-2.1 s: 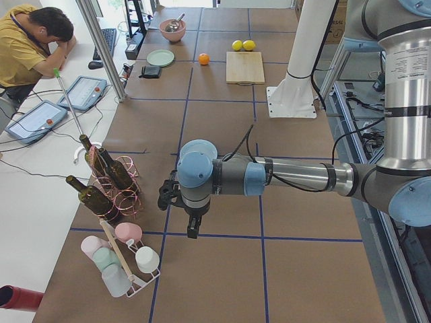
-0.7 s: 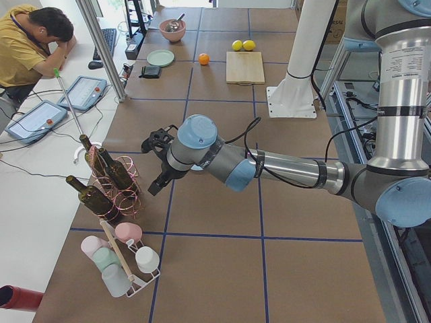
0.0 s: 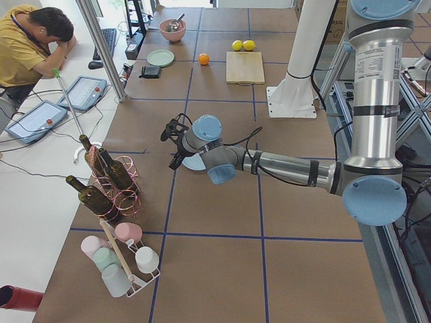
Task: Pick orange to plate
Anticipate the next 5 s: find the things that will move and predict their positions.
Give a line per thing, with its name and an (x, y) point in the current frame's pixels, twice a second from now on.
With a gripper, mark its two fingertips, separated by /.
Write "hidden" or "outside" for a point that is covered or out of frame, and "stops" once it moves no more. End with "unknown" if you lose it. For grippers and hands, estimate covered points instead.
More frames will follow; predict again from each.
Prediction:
light blue plate: (199, 155) (199, 155) (199, 155) (199, 155) (199, 150) (187, 115) (193, 101) (199, 96) stops
robot's left gripper: (174, 165)/(184, 148) (185, 171)/(187, 159) (191, 175)/(192, 164) (195, 175)/(196, 168) (195, 160)/(195, 160) (185, 128)/(185, 128) (191, 108)/(191, 108) (201, 107)/(201, 107) (202, 109)/(202, 105) (191, 113)/(195, 101) (170, 151)/(180, 136)

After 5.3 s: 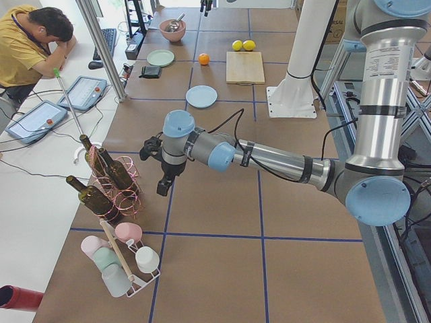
orange: (203, 59) (203, 59) (203, 59) (203, 59) (203, 59) (200, 63) (197, 66) (197, 74) (197, 84) (198, 94) (198, 95)
robot's left gripper: (165, 193)/(177, 175) (192, 242)/(202, 219) (197, 248)/(207, 224) stops
robot's right gripper: (206, 19)/(202, 15) (201, 30)/(197, 25) (204, 52)/(200, 44) (206, 61)/(203, 53) (206, 65)/(203, 56) (207, 68)/(204, 60) (201, 72)/(200, 65) (197, 87)/(197, 79) (199, 100)/(200, 91) (200, 102)/(201, 92) (191, 89)/(193, 78)

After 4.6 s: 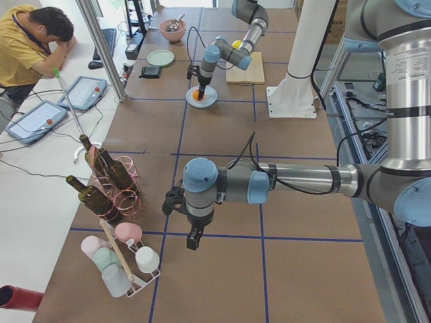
robot's left gripper: (195, 246)/(205, 222) (197, 245)/(206, 222) (200, 236)/(207, 212) stops
robot's right gripper: (199, 102)/(201, 91) (190, 84)/(191, 74) (185, 42)/(182, 34) (192, 15)/(189, 9) (209, 11)/(207, 4) (216, 12)/(214, 6) stops

